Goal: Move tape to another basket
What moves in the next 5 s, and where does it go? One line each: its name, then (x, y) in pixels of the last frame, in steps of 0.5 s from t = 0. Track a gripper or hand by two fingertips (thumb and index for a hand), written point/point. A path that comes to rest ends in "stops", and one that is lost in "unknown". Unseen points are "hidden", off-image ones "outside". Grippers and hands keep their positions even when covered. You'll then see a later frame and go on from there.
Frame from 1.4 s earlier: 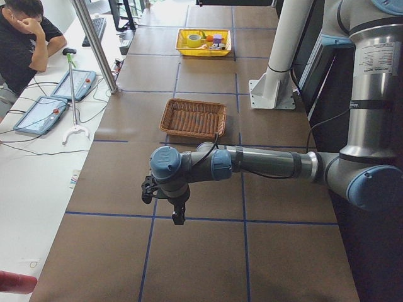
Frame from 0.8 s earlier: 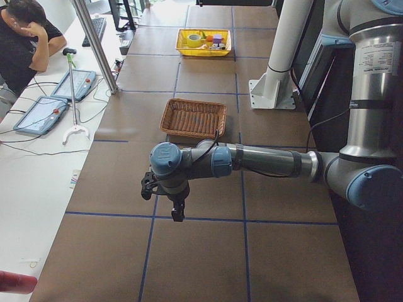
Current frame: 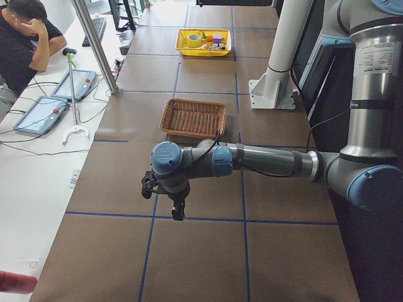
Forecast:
yellow tape roll: (194, 40) (194, 40) (194, 40) (194, 40) (194, 40) (194, 40) (194, 40) (194, 40) (194, 39) (194, 37) (200, 33)
hand on the left: (22, 25)/(15, 19) (24, 24)/(20, 17) (26, 23)/(24, 15) (28, 22)/(29, 13) stops
robot's left gripper: (182, 215)/(185, 192) (182, 212)/(185, 189) (180, 211)/(184, 188) (180, 211)/(184, 188) (180, 210)/(184, 187) (180, 207)/(184, 184) (180, 205)/(183, 182) (178, 203)/(182, 180) (172, 170)/(173, 148) (171, 118)/(171, 99) (179, 87)/(179, 69)
robot's right gripper: (202, 8)/(201, 3) (201, 12)/(199, 8) (196, 23)/(195, 19) (195, 32)/(194, 27) (195, 37)/(193, 32) (195, 38)/(194, 34) (195, 39)/(195, 37) (194, 39)/(194, 38) (188, 37)/(188, 36) (192, 37)/(192, 36) (201, 39)/(201, 39)

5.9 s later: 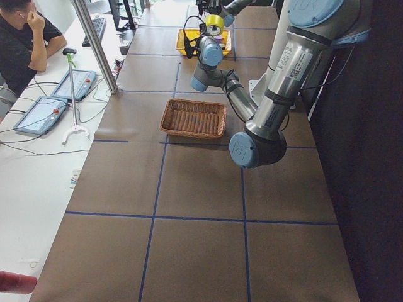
yellow tape roll: (215, 25) (218, 22) (221, 21) (223, 22) (224, 22) (225, 23) (224, 23) (218, 32) (207, 51) (197, 69) (192, 90)
hand on the left: (28, 18)/(30, 11) (21, 22)/(20, 14) (18, 25)/(14, 16) (20, 24)/(16, 16) stops
robot's left gripper: (204, 45)/(201, 26) (214, 35)/(211, 17) (220, 29)/(217, 11) (221, 27)/(218, 10) (223, 26)/(220, 9) (223, 23)/(221, 9) (222, 17)/(222, 17) (223, 15)/(223, 15) (211, 30)/(210, 30) (197, 59)/(197, 59) (189, 83)/(189, 83)
robot's right gripper: (215, 32)/(215, 34) (221, 29)/(221, 32) (224, 31)/(224, 34) (225, 32)/(226, 35) (226, 32)/(226, 35) (227, 33)/(227, 35) (225, 29)/(227, 38) (224, 25)/(227, 39) (214, 23)/(217, 35) (198, 22)/(201, 30) (191, 23)/(195, 27)

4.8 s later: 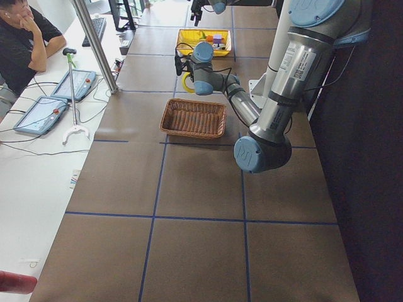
yellow tape roll: (191, 82) (194, 100) (196, 112) (196, 116) (195, 120) stops
hand on the left: (21, 23)/(18, 15) (21, 23)/(18, 15) (21, 23)/(18, 15) (20, 23)/(18, 15) (20, 23)/(18, 16) (18, 24)/(17, 15) (16, 24)/(17, 14) (18, 22)/(22, 14) (20, 20)/(27, 13) stops
robot's left gripper: (191, 74)/(191, 73) (191, 95)/(191, 95) (195, 108)/(195, 108) (195, 114)/(195, 114) (195, 115)/(195, 114) (192, 112)/(191, 104) (174, 110)/(178, 97) (152, 150)/(163, 134) (145, 212)/(158, 190) (153, 216)/(161, 192) (167, 210)/(171, 186)
robot's right gripper: (193, 22)/(197, 28) (191, 24)/(194, 27) (191, 24)/(195, 28) (191, 25)/(195, 28) (191, 25)/(195, 28) (189, 23)/(193, 26) (189, 20)/(191, 19) (199, 9)/(197, 4) (206, 0)/outside (206, 3)/outside (206, 5)/(206, 1)

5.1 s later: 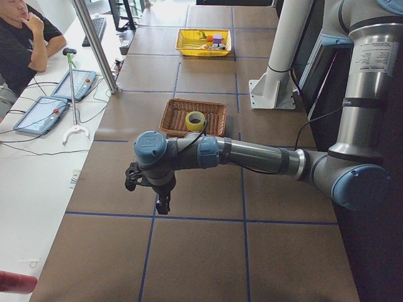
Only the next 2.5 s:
hand on the left: (21, 19)/(29, 13) (24, 18)/(30, 12) (27, 18)/(32, 12) (34, 36)/(40, 34) (39, 42)/(46, 42) (42, 41)/(48, 41)
robot's left gripper: (168, 209)/(172, 186) (175, 210)/(179, 187) (181, 208)/(185, 185) (182, 207)/(185, 185) (182, 206)/(185, 183) (180, 203)/(185, 181)

